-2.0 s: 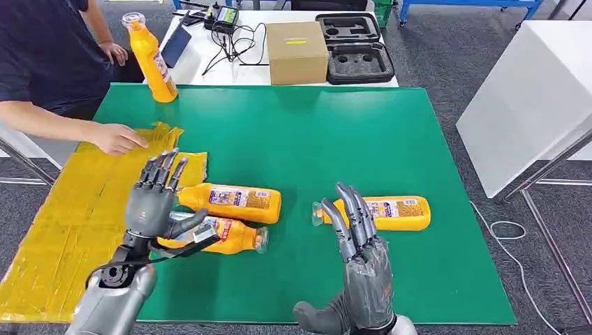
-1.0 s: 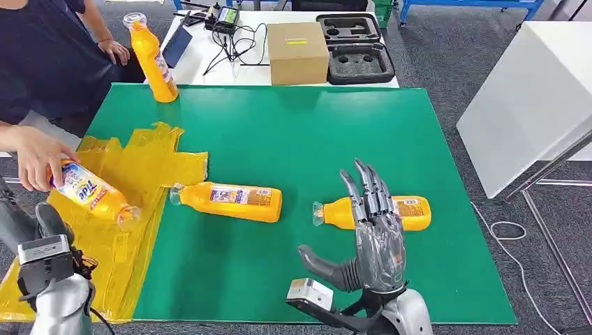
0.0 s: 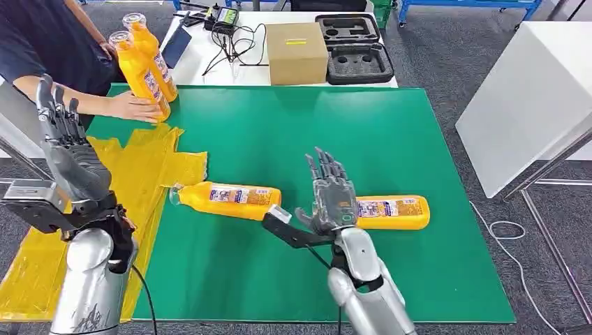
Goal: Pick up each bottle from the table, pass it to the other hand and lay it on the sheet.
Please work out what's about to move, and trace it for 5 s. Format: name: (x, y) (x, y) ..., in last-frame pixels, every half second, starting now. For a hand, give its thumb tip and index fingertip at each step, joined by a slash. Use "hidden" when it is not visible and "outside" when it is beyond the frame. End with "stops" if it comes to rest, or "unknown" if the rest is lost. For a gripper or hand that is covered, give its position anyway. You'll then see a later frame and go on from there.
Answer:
orange detergent bottle: (142, 78) (142, 78) (142, 78) (142, 78) (142, 78) (142, 78) (142, 78) (142, 78) (139, 79) (133, 114) (138, 164)
orange detergent bottle: (228, 201) (228, 201) (228, 201) (228, 200) (228, 200) (229, 199) (229, 200) (228, 201) (228, 201) (234, 202) (247, 204)
left robot hand: (68, 155)/(46, 76) (77, 150)/(60, 75) (80, 147)/(66, 75) (78, 148)/(64, 78) (75, 149)/(61, 81) (64, 154)/(52, 85) (55, 158)/(46, 87) (69, 160)/(63, 86) (95, 158)/(93, 84) (98, 143)/(99, 74) (93, 132)/(97, 67)
right robot hand: (298, 212)/(308, 155) (267, 211)/(276, 153) (250, 213)/(257, 158) (253, 221)/(257, 172) (257, 228)/(256, 185) (260, 230)/(258, 191) (257, 228)/(259, 185) (254, 228)/(265, 178) (267, 231)/(277, 181) (270, 229)/(278, 179) (258, 224)/(275, 174)
human hand on the left: (148, 98)/(161, 107) outside outside outside outside outside outside outside (86, 52)/(94, 43) (91, 83)/(95, 79) (91, 132)/(92, 137)

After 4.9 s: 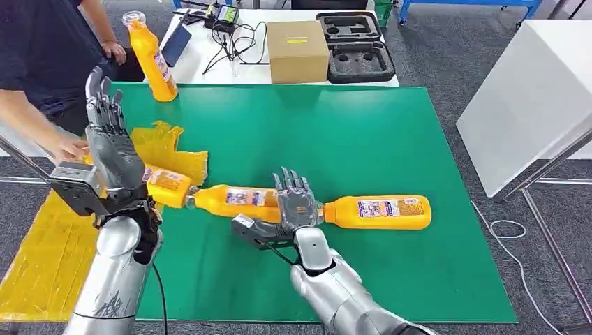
orange detergent bottle: (141, 178) (130, 108) (132, 77) (140, 74) stops
orange detergent bottle: (245, 204) (254, 206) (257, 206) (256, 207) (252, 208) (247, 209) (243, 211) (245, 210) (246, 210) (246, 210) (256, 208)
left robot hand: (93, 131)/(98, 68) (92, 134)/(92, 64) (93, 130)/(94, 59) (94, 124)/(98, 56) (89, 132)/(91, 63) (84, 141)/(83, 69) (65, 158)/(62, 82) (36, 177)/(32, 96) (23, 185)/(19, 99) (18, 187)/(15, 100) (8, 196)/(6, 105)
right robot hand: (258, 224)/(275, 174) (260, 223)/(278, 177) (272, 226)/(284, 180) (285, 230)/(287, 183) (276, 231)/(275, 189) (267, 231)/(263, 194) (262, 231)/(256, 198) (263, 231)/(257, 196) (264, 231)/(258, 195) (264, 231)/(259, 195) (273, 230)/(270, 196)
human hand on the left: (91, 146)/(90, 155) (95, 76)/(100, 69) (103, 35)/(114, 32) (113, 19)/(127, 28) (112, 24)/(126, 31) (111, 29)/(125, 33) (111, 33)/(123, 37) (112, 34)/(124, 38) (112, 35)/(123, 39) stops

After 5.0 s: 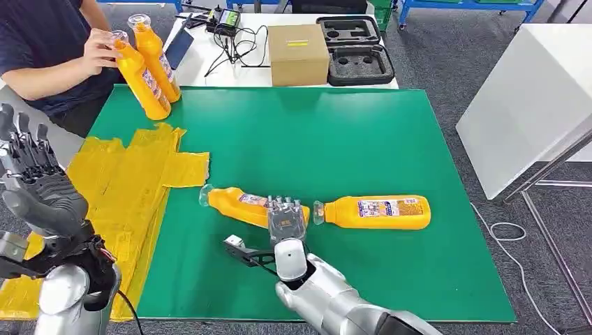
orange detergent bottle: (256, 208) (258, 208) (240, 201) (233, 185) (242, 165) (230, 159) (213, 156) (196, 153) (178, 162) (165, 168) (163, 168)
left robot hand: (8, 196)/(6, 105) (3, 202)/(2, 120) (1, 228)/(0, 166) (35, 229)/(35, 180) (91, 205)/(95, 165) (126, 199)/(132, 161) (154, 196)/(164, 160) (183, 193)/(195, 159) (186, 181)/(202, 154) (182, 171)/(199, 149) (182, 168)/(199, 148)
right robot hand: (273, 230)/(270, 196) (273, 230)/(271, 196) (263, 227)/(260, 189) (261, 216)/(262, 174) (270, 200)/(278, 155) (262, 196)/(270, 148) (250, 195)/(256, 145) (237, 195)/(242, 142) (220, 204)/(224, 153) (207, 210)/(209, 160) (204, 212)/(204, 161)

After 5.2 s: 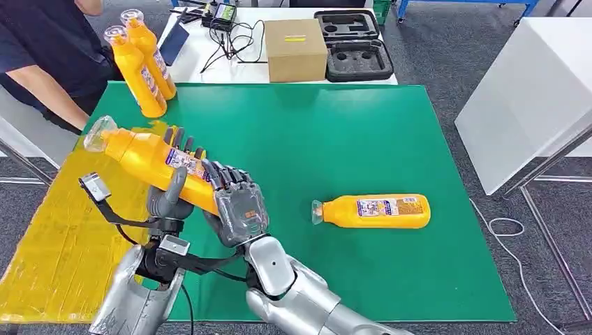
orange detergent bottle: (164, 168) (170, 168) (177, 168) (163, 164) (142, 168) (124, 177) (109, 193) (102, 207) (113, 218) (127, 225) (137, 234)
left robot hand: (182, 167)/(200, 148) (187, 166)/(204, 150) (192, 165)/(208, 152) (175, 164)/(192, 148) (158, 181)/(164, 139) (144, 196)/(144, 141) (134, 206)/(134, 157) (127, 218)/(128, 172) (134, 231)/(138, 184) (148, 238)/(150, 190) (157, 248)/(158, 206)
right robot hand: (204, 212)/(204, 161) (209, 213)/(211, 161) (214, 215)/(217, 160) (241, 247)/(261, 183) (297, 236)/(333, 162) (342, 232)/(384, 153) (372, 240)/(403, 161) (389, 241)/(412, 163) (383, 225)/(407, 149) (379, 219)/(403, 144) (372, 221)/(394, 146)

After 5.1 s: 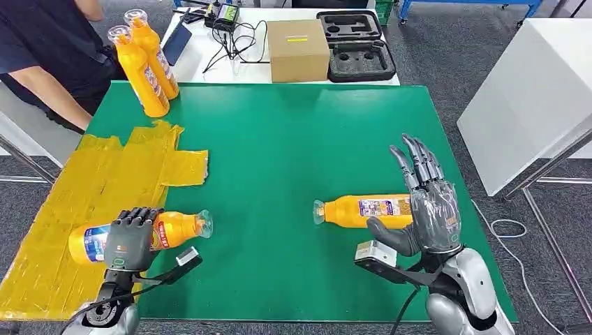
orange detergent bottle: (139, 236) (153, 223) (159, 217) (156, 232) (156, 232) (156, 232) (155, 231) (142, 213) (104, 137) (99, 64) (118, 61)
orange detergent bottle: (375, 212) (375, 212) (375, 212) (375, 212) (375, 212) (375, 212) (375, 212) (375, 212) (375, 212) (361, 210) (342, 210)
left robot hand: (159, 250)/(159, 210) (178, 253)/(166, 207) (192, 253)/(170, 207) (117, 209)/(63, 168) (37, 239)/(0, 196) (28, 242)/(0, 215) (24, 242)/(0, 212) (28, 240)/(0, 204) (28, 248)/(0, 208) stops
right robot hand: (371, 221)/(392, 147) (366, 215)/(389, 143) (362, 202)/(385, 131) (358, 191)/(381, 124) (346, 234)/(361, 178) (379, 254)/(376, 198) (461, 271)/(455, 209) (484, 269)/(474, 204) (483, 253)/(474, 198) (428, 248)/(425, 196) (396, 240)/(399, 188)
human hand on the left: outside outside outside outside outside outside (96, 123)/(98, 121) (116, 197)/(99, 212) (89, 119)/(81, 148) (111, 78)/(118, 91) (128, 81)/(137, 91)
human hand on the right: outside outside outside outside (72, 4)/(68, 0) (68, 3)/(62, 12) (88, 76)/(92, 82) (88, 70)/(92, 75) outside outside outside

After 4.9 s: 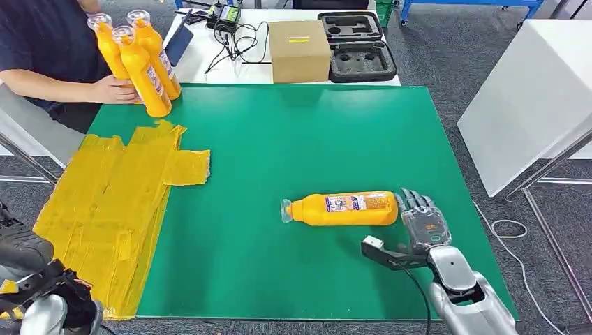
left robot hand: (28, 245)/(0, 205) (20, 261)/(0, 230) (20, 259)/(0, 228) (23, 255)/(0, 217) (23, 254)/(0, 213) (23, 252)/(0, 213) (23, 242)/(0, 199) (23, 239)/(0, 194) (14, 236)/(0, 178) (10, 228)/(0, 170) (6, 212)/(0, 156)
right robot hand: (398, 246)/(397, 194) (388, 217)/(410, 164) (383, 215)/(400, 161) (347, 218)/(353, 160) (340, 216)/(343, 163) (344, 205)/(357, 148) (353, 225)/(349, 170) (352, 236)/(346, 185) (363, 228)/(361, 172) (361, 228)/(358, 185) (358, 227)/(353, 189)
human hand on the left: (128, 81)/(137, 91) (130, 81)/(139, 93) (130, 82)/(139, 93) (103, 64)/(111, 71) outside outside outside outside outside outside outside

